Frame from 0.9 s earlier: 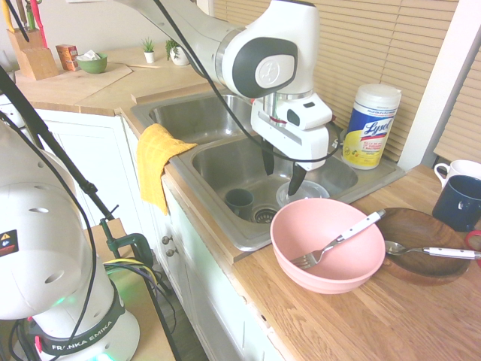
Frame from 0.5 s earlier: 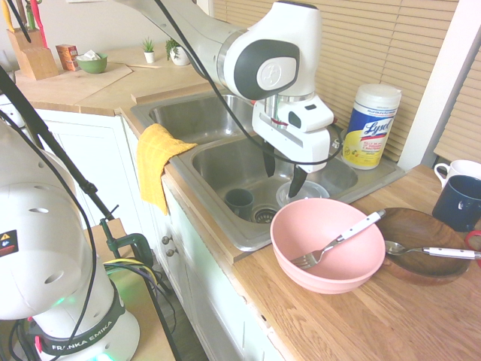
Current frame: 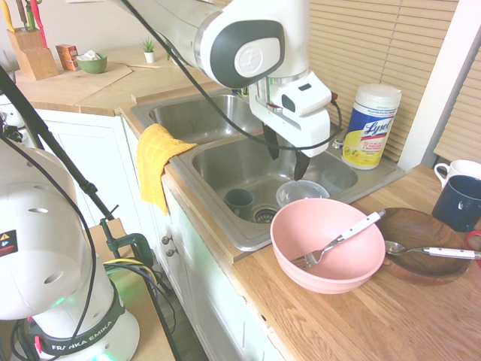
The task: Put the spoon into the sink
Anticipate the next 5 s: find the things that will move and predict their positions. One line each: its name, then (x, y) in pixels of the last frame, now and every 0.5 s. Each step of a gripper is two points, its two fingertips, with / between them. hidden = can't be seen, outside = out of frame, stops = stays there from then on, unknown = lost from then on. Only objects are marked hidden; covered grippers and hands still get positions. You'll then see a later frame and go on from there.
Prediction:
metal spoon with white handle: (431, 250) (431, 250) (431, 250) (431, 250) (431, 250) (431, 250) (431, 250) (431, 250) (434, 248) (438, 244) (442, 240)
gripper: (299, 178)/(277, 160) (312, 168)/(289, 149) (346, 162)/(324, 138) (397, 177)/(376, 146) (429, 213)/(411, 176) (446, 239)/(430, 201) (445, 257)/(429, 219) (446, 263)/(430, 227) (444, 260)/(436, 242) (442, 255)/(439, 248) (461, 243)/(460, 242)

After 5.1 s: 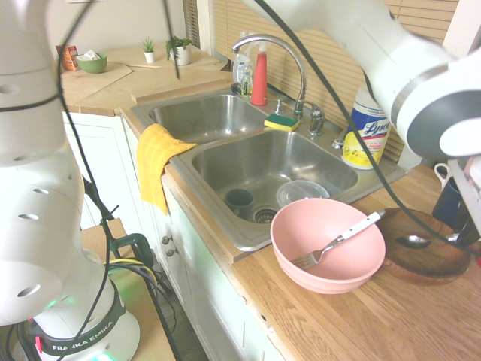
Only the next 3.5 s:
metal spoon with white handle: (443, 239) (443, 194) (393, 144) (350, 145) (308, 146) (288, 172) (287, 188) (291, 198)
gripper: (466, 234)/(466, 233) (462, 190)/(462, 190) (412, 133)/(412, 133) (346, 104)/(346, 104) (312, 129)/(312, 129) (295, 165)/(295, 165) (293, 186)/(293, 186) (297, 183)/(294, 184)

